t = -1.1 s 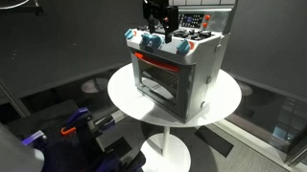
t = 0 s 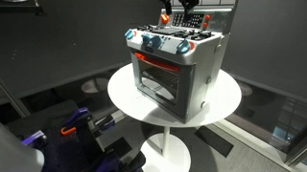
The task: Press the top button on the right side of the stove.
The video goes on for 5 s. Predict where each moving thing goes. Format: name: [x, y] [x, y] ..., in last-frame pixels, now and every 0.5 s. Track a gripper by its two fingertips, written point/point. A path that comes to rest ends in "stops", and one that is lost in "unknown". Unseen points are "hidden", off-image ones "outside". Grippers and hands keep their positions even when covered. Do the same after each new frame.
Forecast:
black robot gripper: [169, 14]/[187, 14] [188, 12]/[209, 15] [200, 16]/[221, 18] [204, 17]/[225, 19] [205, 18]/[225, 20] [205, 19]/[225, 21] [205, 19]/[225, 21] [203, 19]/[223, 21] [197, 17]/[217, 19] [183, 14]/[203, 16] [171, 14]/[192, 14]

